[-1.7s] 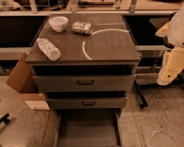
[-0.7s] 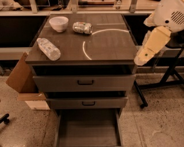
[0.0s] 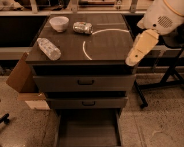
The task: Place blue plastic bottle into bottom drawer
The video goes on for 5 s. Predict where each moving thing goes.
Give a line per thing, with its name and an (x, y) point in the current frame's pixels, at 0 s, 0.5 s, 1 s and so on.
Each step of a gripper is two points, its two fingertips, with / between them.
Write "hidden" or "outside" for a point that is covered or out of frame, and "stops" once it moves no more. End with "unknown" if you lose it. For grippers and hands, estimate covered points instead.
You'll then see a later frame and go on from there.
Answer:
robot gripper: (129, 64)/(138, 26) (113, 66)/(126, 31) (102, 67)/(117, 34) (94, 68)/(110, 36) (84, 65)/(102, 35) (73, 62)/(92, 34) (62, 60)/(83, 33) (53, 59)/(75, 32) (50, 58)/(72, 32) (45, 57)/(68, 32) (39, 55)/(62, 31)

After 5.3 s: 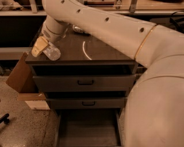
clear plastic bottle: (49, 49) (49, 49) (49, 49) (48, 50) (47, 50) (46, 49) (49, 48) (50, 51) (54, 62) (58, 72) (63, 79)
robot gripper: (34, 55)/(63, 35) (32, 56)/(61, 38) (31, 59)/(61, 41) (37, 57)/(57, 44) (42, 56)/(53, 47) (44, 56)/(52, 48) (48, 56)/(55, 48) (49, 59)/(56, 50) (54, 70)/(61, 61) (60, 81)/(66, 71) (64, 88)/(70, 77)

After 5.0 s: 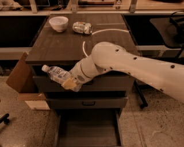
clear plastic bottle: (63, 79) (68, 88) (76, 99) (83, 108) (86, 113) (86, 115) (88, 119) (88, 122) (89, 125) (90, 126) (92, 127)
robot gripper: (64, 88)/(70, 77) (72, 97)/(76, 83) (80, 108)/(83, 93) (87, 117)/(90, 103) (89, 122)/(93, 108) (89, 124)/(92, 110) (90, 127)/(94, 114) (90, 130)/(94, 118) (90, 132)/(95, 121) (92, 133)/(96, 122) (94, 134)/(98, 123)

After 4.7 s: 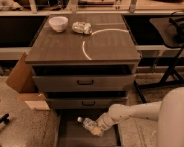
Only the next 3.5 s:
clear plastic bottle: (91, 127) (93, 127) (93, 126) (94, 126) (95, 126) (94, 130) (93, 134) (92, 137)
robot gripper: (93, 134)/(97, 123) (95, 134)/(98, 123) (95, 133)/(99, 123) (96, 133)/(99, 122) (97, 132)/(100, 122) (98, 134)/(102, 121) (98, 135)/(104, 120) (99, 136)/(105, 119)

